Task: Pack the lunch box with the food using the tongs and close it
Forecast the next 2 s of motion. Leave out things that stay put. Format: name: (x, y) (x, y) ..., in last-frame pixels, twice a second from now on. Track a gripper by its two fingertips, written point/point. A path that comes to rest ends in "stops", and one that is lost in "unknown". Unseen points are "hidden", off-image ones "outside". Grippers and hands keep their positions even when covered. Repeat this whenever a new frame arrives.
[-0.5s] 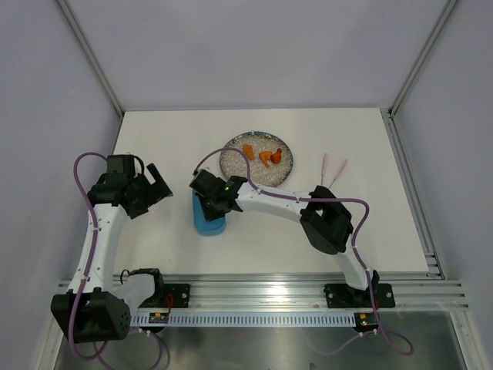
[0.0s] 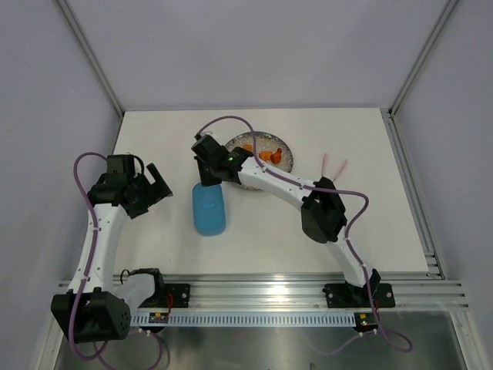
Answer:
right gripper: (204, 186)/(218, 183) (207, 194)/(221, 192) (211, 198)/(225, 195) (229, 186)/(242, 185) (276, 200)/(289, 201)

